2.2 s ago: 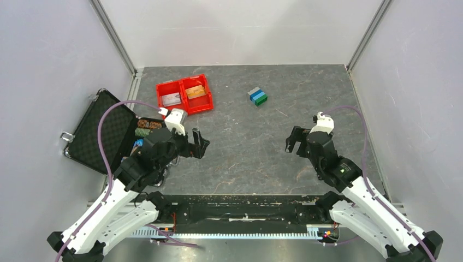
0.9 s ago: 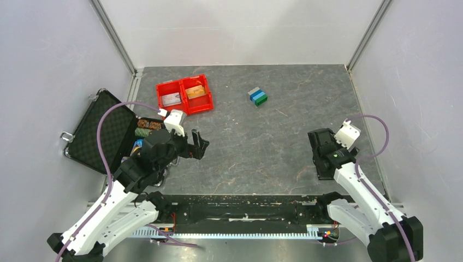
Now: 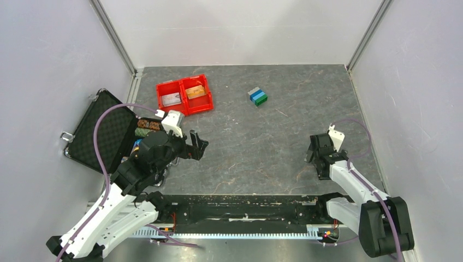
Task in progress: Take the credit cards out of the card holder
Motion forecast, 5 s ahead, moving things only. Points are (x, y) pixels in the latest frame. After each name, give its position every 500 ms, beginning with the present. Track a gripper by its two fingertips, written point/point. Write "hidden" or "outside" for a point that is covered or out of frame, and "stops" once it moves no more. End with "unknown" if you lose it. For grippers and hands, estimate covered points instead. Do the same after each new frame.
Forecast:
black card holder: (326, 168) (313, 161) (285, 165) (259, 170) (245, 172) (245, 172) (245, 172) (245, 172) (246, 170) (246, 169) (244, 172)
robot's left gripper: (188, 136)/(207, 141) (188, 136)/(207, 141) (187, 136)/(206, 141) (182, 135)/(202, 138) (181, 137)/(201, 140) (180, 137)/(201, 140) (181, 137)/(201, 140) (182, 137)/(202, 141) (196, 146)/(214, 149) (219, 164)/(231, 164) (221, 163)/(233, 162)
robot's right gripper: (312, 159)/(331, 167) (299, 155)/(315, 159) (275, 159)/(290, 159) (235, 168)/(252, 166) (243, 165)/(252, 160) (240, 167)/(247, 162) (242, 169)/(247, 165) (245, 166)/(246, 165) (247, 163)/(248, 162) (251, 159)/(251, 159) (247, 162)/(249, 162)

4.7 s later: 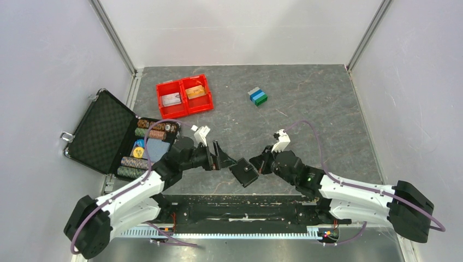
robot's left gripper: (225, 162)/(236, 162) (210, 159)/(223, 157) (203, 161)/(217, 158) (205, 163)/(219, 160) (214, 167)/(226, 164) (231, 171)/(242, 169) (242, 169)/(242, 169) (241, 169)/(242, 169) (231, 164)/(243, 163) (226, 163)/(239, 162) (221, 165)/(234, 164)
robot's right gripper: (250, 159)/(250, 159) (240, 166)/(246, 163) (243, 169)/(249, 165) (247, 165)/(247, 165) (257, 165)/(257, 165) (252, 163)/(252, 163) (254, 165)/(254, 165) (262, 163)/(262, 163) (258, 162)/(258, 162) (253, 161)/(253, 161) (258, 161)/(258, 161)

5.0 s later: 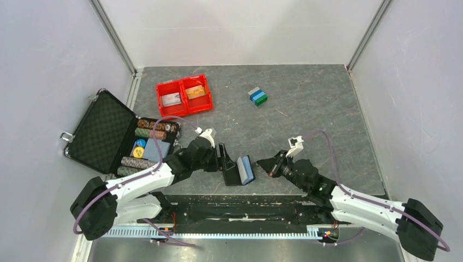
robot's left gripper: (221, 165)/(234, 164) (221, 165)/(233, 164) (223, 164)/(235, 164) (227, 163)/(240, 163) (231, 164)/(243, 164) (233, 166)/(243, 166) (236, 167)/(239, 167) stops
robot's right gripper: (258, 161)/(258, 161) (259, 161)/(259, 161) (258, 161)/(258, 161) (257, 162)/(257, 162) (257, 162)/(257, 162) (257, 162)/(257, 162) (262, 162)/(262, 162) (265, 165)/(271, 165) (261, 157)/(274, 156) (245, 168)/(259, 166) (238, 171)/(254, 170)

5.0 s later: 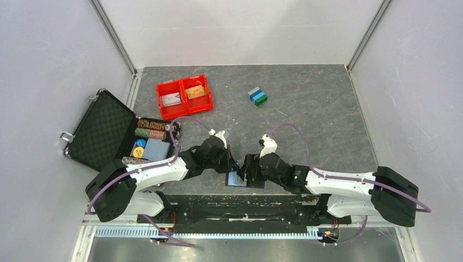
robot's left gripper: (239, 168)/(239, 168) (238, 168)/(238, 168) (235, 168)/(235, 168) (227, 170)/(235, 169) (234, 169)/(235, 169) (233, 174)/(233, 174) stops
robot's right gripper: (238, 171)/(254, 170) (241, 170)/(257, 169) (257, 171)/(272, 171) (256, 167)/(264, 165) (247, 166)/(252, 164) (242, 174)/(246, 173) (242, 175)/(247, 174) (241, 174)/(246, 173) (238, 173)/(244, 172) (242, 174)/(244, 174) (246, 172)/(246, 172)

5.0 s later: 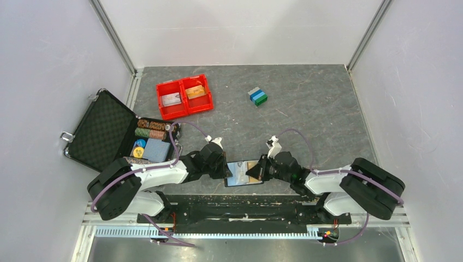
white credit card: (242, 173) (248, 166) (252, 159) (253, 156) (251, 158) (247, 169) (247, 175) (248, 169) (249, 158) (253, 152) (247, 143)
robot's left gripper: (231, 175)/(231, 175) (232, 174)/(232, 174) (230, 167)/(244, 166) (241, 163)/(251, 162) (250, 162)/(250, 162) (246, 172)/(246, 172) (245, 180)/(245, 180) (238, 167)/(245, 170) (240, 155)/(246, 158) (246, 155)/(248, 155) (242, 147)/(242, 147)
robot's right gripper: (247, 172)/(247, 172) (253, 166)/(253, 166) (258, 160)/(258, 160) (258, 158)/(258, 158) (257, 160)/(257, 160) (253, 160)/(258, 155) (250, 172)/(253, 164) (250, 162)/(250, 162) (258, 152)/(258, 152) (263, 147)/(263, 147) (263, 148)/(265, 148)

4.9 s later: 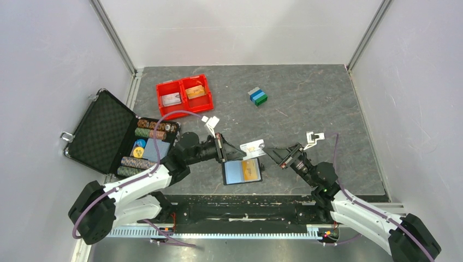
white credit card: (252, 150) (220, 115) (182, 100) (170, 97) stops
robot's left gripper: (246, 153)/(246, 153) (213, 115)/(213, 115) (176, 97)/(176, 97) (168, 98)/(168, 98) (167, 97)/(167, 97) (166, 95)/(166, 95) (164, 95)/(164, 95) (164, 97)/(166, 96) (163, 96)/(167, 94) (166, 95)/(170, 92) (166, 102)/(166, 102)
robot's right gripper: (263, 147)/(264, 147) (263, 150)/(270, 147) (262, 154)/(271, 149) stops

